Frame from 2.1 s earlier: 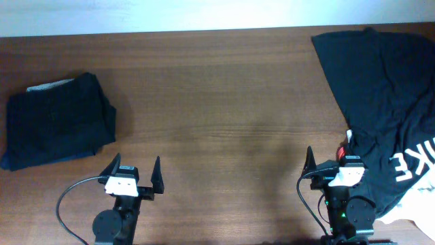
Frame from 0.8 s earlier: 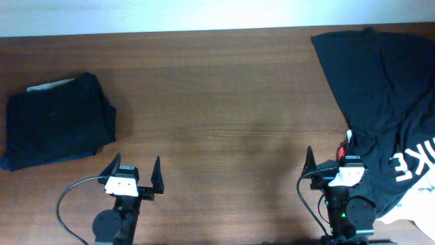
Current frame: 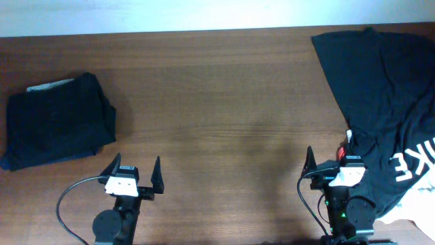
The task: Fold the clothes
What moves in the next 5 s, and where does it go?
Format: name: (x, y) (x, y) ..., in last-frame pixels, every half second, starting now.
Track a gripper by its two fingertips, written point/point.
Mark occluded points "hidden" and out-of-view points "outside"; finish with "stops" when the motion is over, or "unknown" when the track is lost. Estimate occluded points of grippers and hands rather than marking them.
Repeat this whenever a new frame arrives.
dark Nike T-shirt: (386, 117) (386, 117) (386, 117) (386, 117) (386, 117) (386, 115) (385, 106) (370, 99) (338, 99) (325, 106) (321, 106)
robot's left gripper: (121, 155)/(157, 158) (122, 145)/(159, 148) (124, 145)/(160, 148) (125, 145)/(161, 149) (125, 144)/(161, 148) (125, 147)/(161, 151) (125, 147)/(161, 151) (125, 147)/(161, 151) (125, 147)/(161, 151) (142, 148)/(174, 150) (218, 171)/(243, 168)
robot's right gripper: (310, 148)/(345, 147) (310, 150)/(346, 150) (318, 157)/(350, 169) (324, 189)/(324, 189) (311, 165)/(339, 183) (310, 174)/(331, 190) (322, 187)/(322, 187) (335, 136)/(335, 136) (220, 148)/(220, 148) (287, 134)/(322, 136) (307, 136)/(342, 142)

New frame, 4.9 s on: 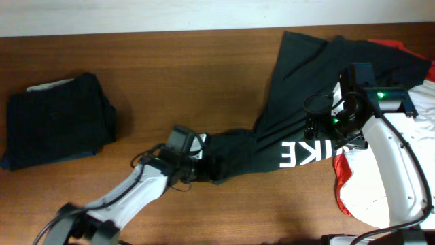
dark Nike T-shirt: (325, 106) (304, 105) (274, 105) (234, 107) (232, 106) (231, 105) (223, 98) (224, 99) (221, 94) (220, 100) (219, 99)
red garment: (370, 109) (370, 109) (368, 107) (359, 101) stops
robot's left gripper: (206, 173)/(231, 170) (226, 147)/(226, 147) (138, 114)/(138, 114) (166, 135)/(191, 125) (235, 180)/(257, 184) (242, 173)/(252, 174) (169, 141)/(169, 141) (246, 188)/(246, 188) (166, 92)/(166, 92) (256, 170)/(256, 170) (224, 93)/(224, 93)
robot's right gripper: (307, 135)/(342, 142) (310, 137)/(346, 143) (313, 136)/(349, 141) (313, 135)/(349, 141) (313, 135)/(350, 141) (313, 136)/(350, 141) (313, 136)/(350, 141) (313, 136)/(350, 141) (313, 136)/(350, 142) (319, 138)/(356, 143) (319, 138)/(357, 143)

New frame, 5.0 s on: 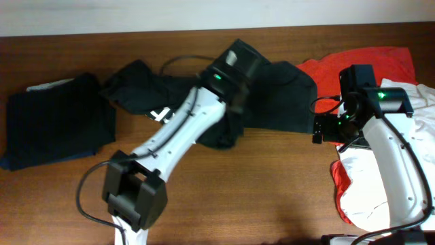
dark Nike T-shirt: (219, 99) (219, 99) (219, 99) (219, 99) (219, 99) (219, 98) (219, 95) (219, 95) (219, 94) (222, 93) (227, 123)
robot's left gripper: (224, 93)/(224, 93) (213, 88)/(244, 94) (209, 112)/(237, 116) (219, 114)/(235, 114) (216, 109)/(225, 109) (219, 115)/(219, 115) (167, 99)/(167, 99) (167, 99)/(167, 99) (166, 99)/(166, 99) (77, 68)/(77, 68) outside
robot's right gripper: (319, 138)/(357, 143) (319, 138)/(357, 143) (319, 138)/(357, 143) (319, 138)/(356, 143) (319, 138)/(356, 143) (319, 138)/(356, 143) (297, 128)/(329, 135) (290, 128)/(312, 138) (305, 133)/(306, 134) (378, 90)/(379, 91) outside

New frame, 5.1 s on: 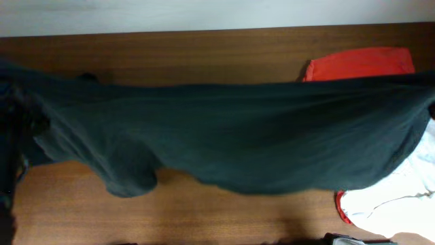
dark Nike T-shirt: (228, 129) (230, 54) (213, 54) (221, 84) (221, 96) (217, 103) stops
robot's left gripper: (8, 75)/(8, 75) outside (83, 55)/(83, 55) (117, 130)/(117, 130) (105, 175)/(105, 175) (109, 135)/(109, 135) (122, 113)/(122, 113) (119, 152)/(146, 140) (117, 166)/(141, 156) (120, 160)/(120, 160) (117, 166)/(135, 157)
robot's right gripper: outside outside (357, 72)/(357, 72) (340, 142)/(340, 142) (352, 177)/(353, 177) (348, 133)/(349, 134) (333, 106)/(335, 107) (320, 125)/(340, 134) (328, 140)/(329, 140) (329, 143)/(329, 143) (330, 146)/(331, 146)

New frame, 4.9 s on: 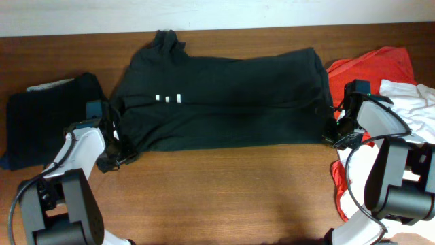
dark Nike T-shirt: (217, 102) (216, 104) (214, 106) (214, 106) (214, 106) (214, 106) (209, 111) (201, 118) (201, 118) (203, 125) (207, 129)
stack of folded dark clothes: (59, 121) (59, 121) (59, 121) (59, 121) (46, 120) (39, 120) stops
robot's left gripper: (115, 167)/(133, 159) (114, 164)/(114, 164) (100, 170)/(104, 168) (112, 125)/(117, 123) (83, 138)/(86, 136) (119, 153)/(132, 147) (117, 169)/(121, 167) (100, 185)/(100, 185) (100, 183)/(100, 183) (100, 184)/(100, 184) (83, 178)/(105, 165)
robot's right gripper: (330, 146)/(330, 146) (332, 149)/(333, 149) (341, 164)/(341, 164) (337, 162)/(345, 165) (337, 162)/(345, 165) (334, 161)/(347, 166) (331, 161)/(348, 166) (315, 154)/(331, 161) (316, 144)/(326, 148) (322, 164)/(322, 164) (334, 143)/(345, 149)

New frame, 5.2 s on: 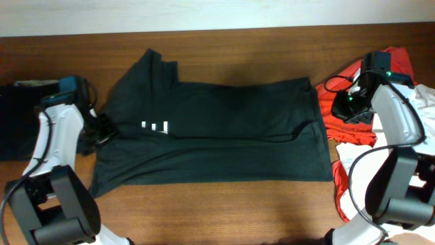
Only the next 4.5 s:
dark Nike T-shirt: (208, 131) (208, 131) (208, 131) (208, 131) (208, 131) (208, 131) (208, 133) (209, 137) (211, 151) (211, 157)
red garment: (364, 101) (365, 101) (382, 110) stops
robot's left gripper: (96, 152)/(116, 140) (116, 143)/(137, 134) (117, 126)/(139, 118) (123, 74)/(148, 70) (126, 72)/(143, 70) (140, 80)/(140, 80) (141, 102)/(141, 102) (128, 97)/(128, 97) (112, 133)/(112, 133) (117, 167)/(117, 167)
robot's right gripper: (337, 116)/(340, 117) (345, 114)/(346, 115) (388, 104)/(393, 109) (306, 91)/(329, 98) (306, 91)/(329, 99) (305, 80)/(329, 87) (298, 74)/(307, 76) (315, 92)/(315, 92) (327, 115)/(327, 115) (333, 150)/(334, 150)

